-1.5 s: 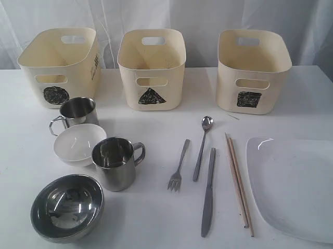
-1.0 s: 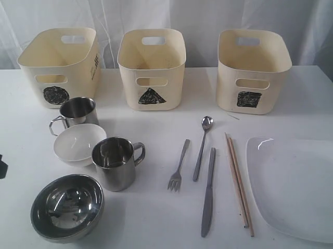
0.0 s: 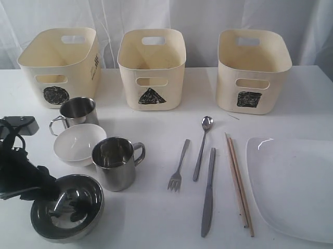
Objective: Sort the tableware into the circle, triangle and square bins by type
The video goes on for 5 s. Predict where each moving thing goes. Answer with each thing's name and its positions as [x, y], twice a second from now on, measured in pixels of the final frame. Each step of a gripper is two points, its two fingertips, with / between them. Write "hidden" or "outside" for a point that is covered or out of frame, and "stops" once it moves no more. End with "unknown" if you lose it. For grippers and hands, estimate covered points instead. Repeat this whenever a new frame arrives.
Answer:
steel bowl: [68, 209] [62, 153] [56, 98] [54, 66] [59, 69] [63, 72] stops
steel mug with wire handle: [78, 117] [78, 117] [78, 117] [78, 117] [78, 117] [78, 117] [78, 117] [78, 117] [56, 46] [46, 25] [49, 40]
small white bowl: [80, 145] [80, 145] [80, 145] [80, 145] [80, 145] [80, 145] [80, 145] [80, 145] [75, 151] [73, 154] [73, 154]
robot's left gripper: [41, 162]/[66, 164] [33, 96]/[39, 97] outside outside [32, 31]/[55, 34] [47, 59]/[71, 61] [63, 63]/[86, 66] [72, 85]/[92, 87] [59, 42]/[64, 43] outside outside

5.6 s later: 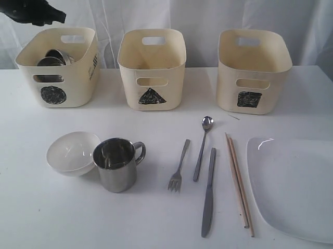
small white bowl: [73, 154] [73, 154] [73, 154] [73, 154] [73, 150] [70, 126] [66, 78] [64, 43] [65, 50] [67, 56] [67, 57]
robot's left gripper: outside [42, 48]/[60, 51] [32, 93]/[62, 94] [39, 113]/[68, 113] [52, 131]/[75, 129] [52, 74]/[56, 74] outside [49, 1]/[53, 2] [43, 12]/[60, 13] [88, 57]/[102, 57] [94, 101]/[117, 106]

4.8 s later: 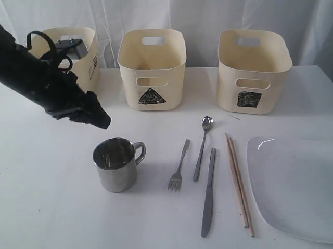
large steel mug: [117, 165] [117, 165] [110, 168] [91, 125] [73, 83] [57, 50] [56, 52] [54, 54] stops
robot's left gripper: [96, 89]/[118, 93] [95, 109]/[118, 113] [108, 131]/[114, 132] outside outside outside outside outside outside outside outside

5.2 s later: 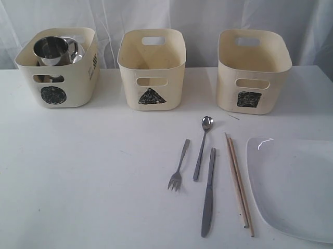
steel fork: [180, 166] [180, 166] [180, 166] [180, 166] [180, 166] [180, 166] [180, 166] [180, 166] [176, 160] [174, 133] [176, 53]
robot's right gripper: outside outside outside outside outside [195, 119]/[224, 122] [176, 147]/[203, 153] [169, 144]/[194, 150] [168, 154]/[187, 157] [158, 96]/[162, 96] [180, 23]/[183, 24]

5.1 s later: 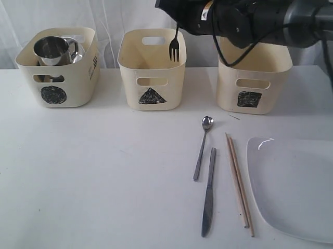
long steel spoon: [202, 147] [202, 147] [202, 147] [202, 147] [202, 147] [202, 147] [201, 147] [199, 147] [189, 134] [180, 85] [171, 35]
robot's right gripper: [178, 17]/[181, 18] [172, 28]/[174, 29] [171, 61]/[185, 60] [192, 135]/[208, 133] [190, 135]/[207, 136] [196, 134]/[212, 136] [190, 134]/[204, 137] [200, 137]/[202, 138] [174, 99]/[176, 99] [177, 19]/[179, 20] [169, 14]/[171, 15]

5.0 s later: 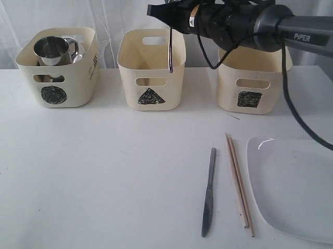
long steel spoon: [171, 35] [167, 58] hidden hidden hidden hidden hidden hidden hidden hidden hidden
steel table knife: [209, 192] [209, 192] [209, 192] [209, 192] [209, 192] [209, 192] [191, 160] [182, 87] [175, 42] [163, 32] hidden
robot's right gripper: [169, 14]/[171, 15] [164, 18]/[167, 18] [193, 56]/[207, 55] [199, 160]/[217, 159] [195, 159]/[218, 163] [202, 167]/[220, 170] [183, 132]/[189, 132] [179, 49]/[185, 50] [178, 11]/[182, 13] [174, 17]/[181, 22] [196, 72]/[206, 71]

